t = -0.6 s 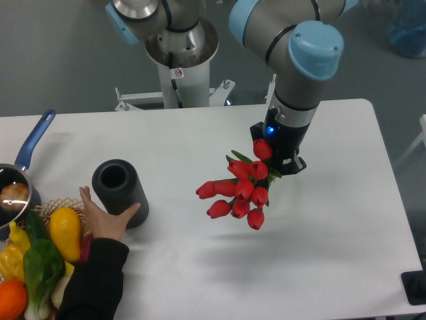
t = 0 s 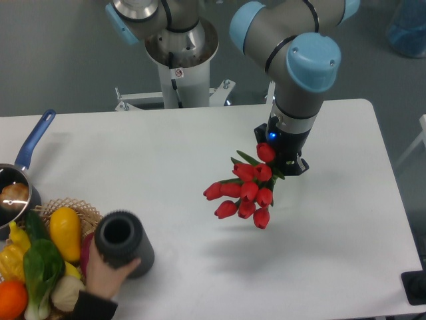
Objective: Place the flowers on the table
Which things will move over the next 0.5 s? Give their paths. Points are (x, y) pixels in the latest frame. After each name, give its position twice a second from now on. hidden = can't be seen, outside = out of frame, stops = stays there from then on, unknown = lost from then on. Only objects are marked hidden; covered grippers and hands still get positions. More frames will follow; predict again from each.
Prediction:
red tulip bouquet: (250, 187) (246, 202)
dark ribbed cylindrical vase: (124, 244) (121, 264)

